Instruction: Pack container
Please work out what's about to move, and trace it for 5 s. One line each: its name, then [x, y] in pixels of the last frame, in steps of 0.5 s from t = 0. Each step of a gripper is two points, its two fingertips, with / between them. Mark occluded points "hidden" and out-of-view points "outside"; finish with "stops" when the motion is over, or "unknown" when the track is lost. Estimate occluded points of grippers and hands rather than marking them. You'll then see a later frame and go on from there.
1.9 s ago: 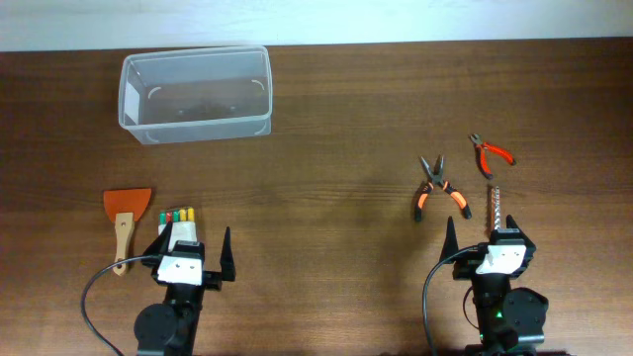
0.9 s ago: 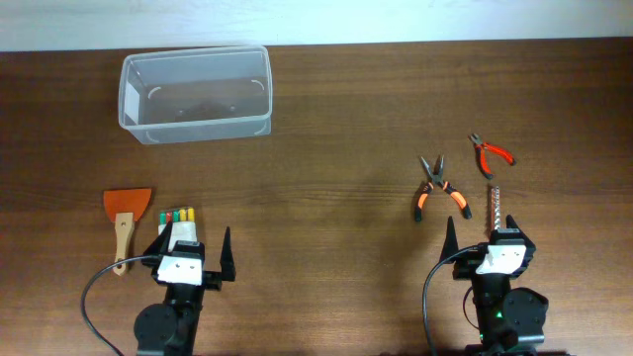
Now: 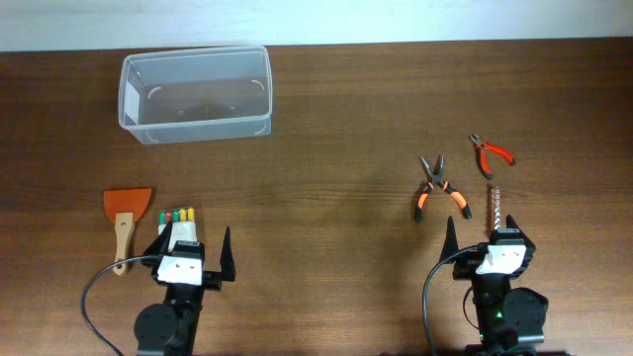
robot's left gripper: [173, 222]/[227, 229] [173, 222]/[227, 229] [173, 222]/[227, 229] [173, 222]/[227, 229] [173, 222]/[227, 229] [173, 222]/[227, 229] [172, 230]/[225, 233] [165, 191]/[221, 189] [191, 144]/[212, 145] [200, 76]/[200, 76] [241, 85]/[241, 85]
robot's right gripper: [451, 219]/[505, 217] [451, 219]/[505, 217] [451, 219]/[505, 217] [451, 219]/[505, 217] [451, 219]/[505, 217] [451, 219]/[505, 217] [447, 224]/[496, 227] [457, 225]/[511, 233] [462, 224]/[488, 229] [472, 224]/[472, 224] [472, 224]/[472, 224]

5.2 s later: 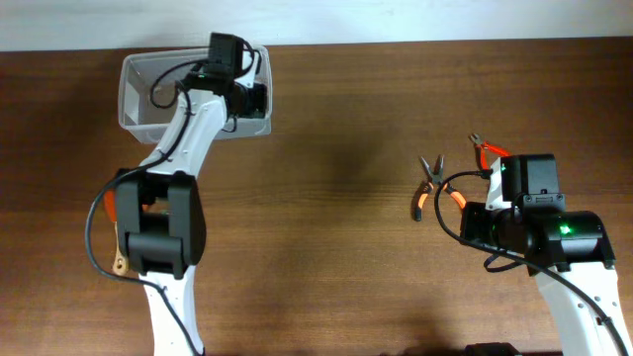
clear plastic container: [196, 95] [209, 109] [235, 117] [262, 126] [262, 126] [262, 126] [262, 126] [262, 126] [266, 129] [276, 137] [286, 144]
robot's left gripper: [256, 101]/[256, 101] [284, 127]/[284, 127] [329, 144]/[329, 144] [300, 100]/[300, 100] [127, 65]/[127, 65] [70, 71]/[70, 71] [125, 181]/[125, 181] [161, 210]/[161, 210] [176, 205]/[176, 205] [176, 202]/[176, 202] [176, 198]/[176, 198]
robot's right gripper: [472, 224]/[472, 224] [472, 223]/[472, 223] [472, 223]/[472, 224] [469, 220]/[469, 220] [426, 152]/[426, 152] [375, 114]/[376, 114] [369, 87]/[369, 87] [335, 111]/[335, 111] [324, 139]/[324, 139] [335, 161]/[335, 161] [351, 182]/[351, 182]

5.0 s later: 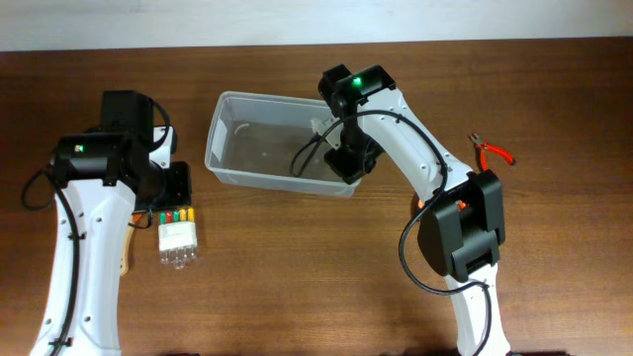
clear plastic container: [286, 144] [305, 149] [320, 151] stops
robot's left gripper: [176, 198]/[176, 198] [176, 197]/[176, 197] [176, 197]/[176, 197] [161, 187]/[190, 184] [151, 195]/[193, 191] [155, 224]/[203, 222] stops
robot's right gripper: [351, 182]/[351, 182] [377, 175]/[377, 175] [391, 170]/[391, 170] [388, 136]/[409, 126] [500, 121]/[566, 122] [483, 237]/[544, 245] [452, 209]/[498, 206] [437, 198]/[477, 187] [435, 200]/[470, 183] [435, 202]/[467, 187] [439, 203]/[469, 189]

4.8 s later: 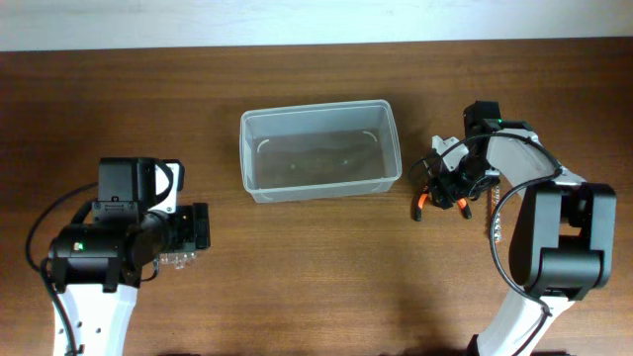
orange and black long-nose pliers: [440, 190] [440, 190] [441, 185] [441, 183] [453, 147] [423, 127] [363, 124] [346, 143] [345, 159] stops
robot's right gripper: [437, 204]/[467, 189] [444, 200]/[466, 191] [453, 196]/[459, 194] [456, 195]/[457, 194] [466, 167]/[467, 166] [438, 109]/[439, 109] [369, 119]/[369, 119] [359, 148]/[360, 148] [355, 157]/[361, 151] [370, 118]/[408, 91] [530, 99]/[591, 98]

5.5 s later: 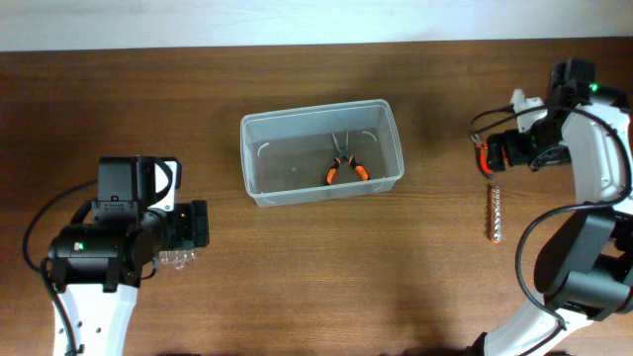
small red cutting pliers: [491, 155] hidden hidden hidden hidden hidden hidden hidden [417, 92] [360, 131] [313, 162]
robot's right gripper: [488, 166]/[533, 161] [471, 173]/[510, 161] [467, 172]/[505, 159] [463, 177]/[500, 164] [462, 172]/[494, 163] [471, 169]/[481, 166] [475, 168]/[475, 168] [484, 117]/[484, 117] [372, 117]/[372, 116] [326, 160]/[326, 159] [318, 182]/[322, 167]

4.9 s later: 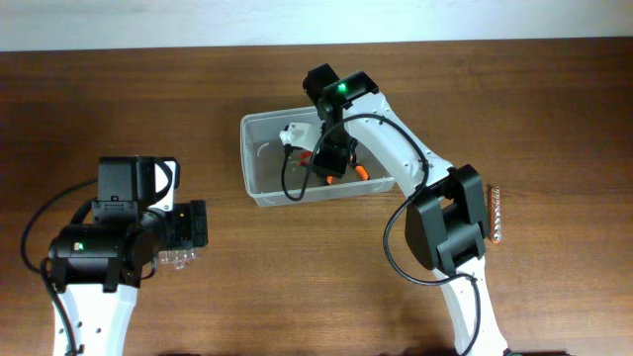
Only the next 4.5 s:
small red cutting pliers: [314, 161] [313, 167] [313, 172] stops
robot's right gripper: [320, 177]/[321, 171] [326, 188]/[339, 153] [473, 119]/[533, 102] [536, 167]/[602, 185] [498, 201]/[551, 213] [481, 206]/[527, 216] [470, 210]/[514, 219] [476, 211]/[507, 218] [490, 214]/[494, 215] [489, 213]/[491, 214]

